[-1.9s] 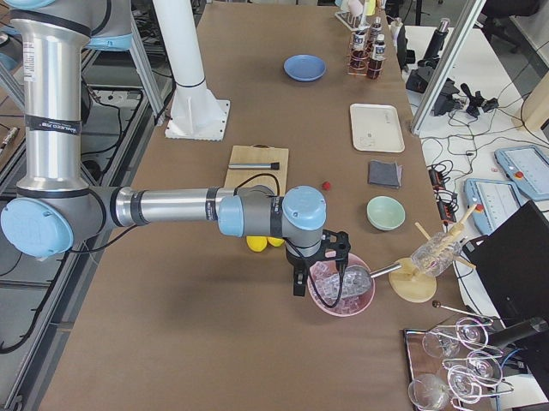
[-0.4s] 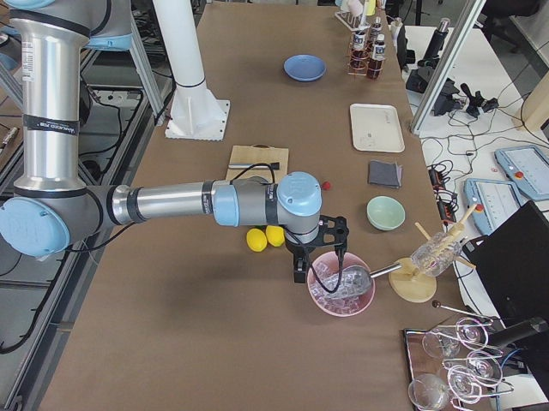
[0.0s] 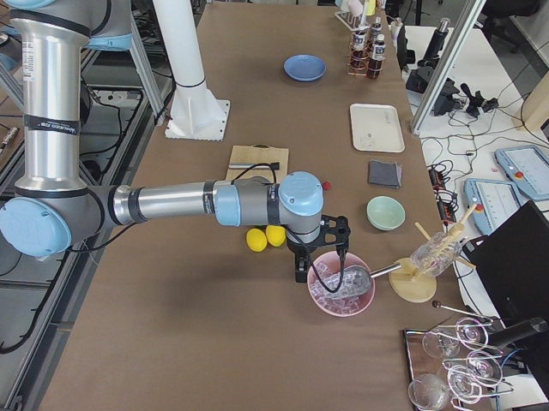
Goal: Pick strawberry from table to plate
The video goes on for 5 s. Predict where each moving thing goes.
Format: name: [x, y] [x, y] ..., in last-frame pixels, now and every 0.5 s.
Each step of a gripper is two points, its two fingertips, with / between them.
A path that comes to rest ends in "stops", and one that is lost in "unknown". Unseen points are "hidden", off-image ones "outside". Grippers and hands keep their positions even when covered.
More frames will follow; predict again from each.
robot's left gripper: outside outside outside outside outside outside outside outside outside outside [334, 6]/[326, 14]
robot's right gripper: [304, 246]/[303, 277] [304, 248]/[302, 279] [307, 246]/[306, 277] [309, 246]/[308, 276] [308, 248]/[307, 279] [308, 248]/[307, 279] [308, 248]/[306, 279] [308, 248]/[306, 279] [306, 247]/[304, 278] [310, 236]/[311, 266] [318, 223]/[321, 252]

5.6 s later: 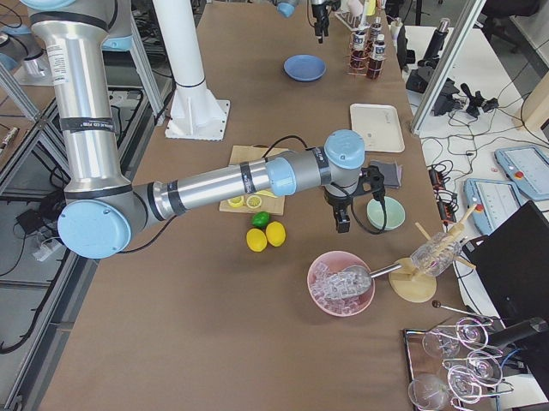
blue plate: [305, 68] [305, 68] [305, 68] [305, 68] [305, 68] [302, 69] [304, 69] [305, 80] [305, 90] [297, 100] [289, 110]
robot's left gripper: [325, 38]/[320, 45] [319, 49]/[315, 54] [317, 49]/[312, 55] [312, 54]/[307, 60] [310, 59]/[307, 63] [309, 62]/[308, 63] [310, 61]/[310, 62] [320, 61]/[320, 61] [310, 81]/[310, 81] [302, 92]/[302, 92] [287, 105]/[287, 106]
robot's right gripper: [334, 201]/[340, 228] [339, 196]/[342, 223] [336, 192]/[339, 217] [335, 194]/[338, 218] [335, 194]/[338, 219] [335, 194]/[338, 219] [342, 185]/[343, 209] [346, 173]/[347, 195] [340, 166]/[340, 186] [328, 164]/[329, 182] [323, 167]/[324, 184]

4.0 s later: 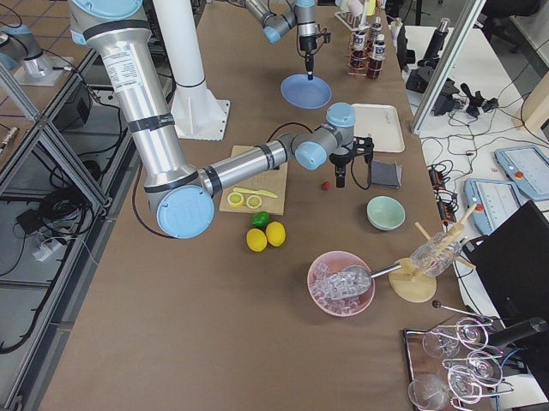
blue plate: [305, 91] [297, 101] [288, 111] [280, 120] stops
red strawberry: [326, 186] [326, 186] [326, 186] [326, 186] [326, 186] [326, 186] [329, 180] [334, 162] [328, 146] [311, 133] [294, 119]
robot's left gripper: [310, 81]/[310, 82] [301, 92]/[301, 93] [287, 106]/[287, 106] [285, 108]/[285, 108] [285, 109]/[285, 109] [285, 108]/[285, 109] [289, 104]/[288, 107] [300, 90]/[296, 96] [315, 79]/[307, 87] [329, 62]/[323, 71] [333, 36]/[326, 44]
robot's right gripper: [340, 166]/[340, 186] [328, 164]/[329, 182] [323, 167]/[324, 185] [322, 170]/[323, 187] [322, 175]/[324, 192] [324, 181]/[325, 191] [329, 181]/[329, 187] [335, 160]/[335, 167] [326, 137]/[327, 143] [310, 127]/[311, 132] [293, 117]/[294, 122]

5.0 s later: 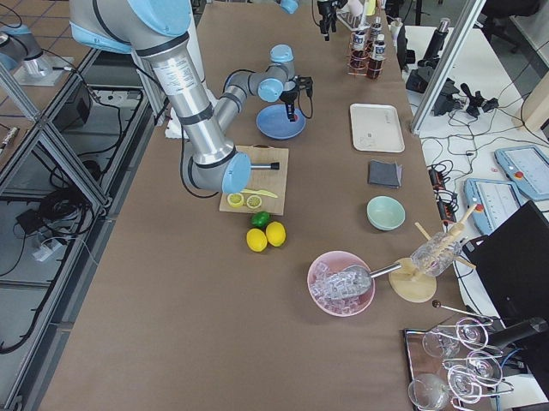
red strawberry: [293, 118] [287, 118] [281, 117] [280, 120] [280, 122] hidden hidden hidden [280, 122] stops
robot's left gripper: [333, 35]/[326, 43] [329, 19]/[323, 26] [327, 13]/[321, 20] [326, 13]/[321, 20] [327, 13]/[321, 21] [327, 13]/[321, 21] [329, 5]/[323, 13] outside outside outside outside
robot's right gripper: [292, 116]/[292, 122] [280, 115]/[281, 120] [279, 117]/[280, 121] [278, 121]/[279, 126] [279, 120]/[280, 126] [281, 110]/[283, 124] [297, 110]/[297, 125] [314, 153]/[317, 170] [320, 197]/[322, 220] [317, 243]/[319, 273] [314, 260]/[315, 291]

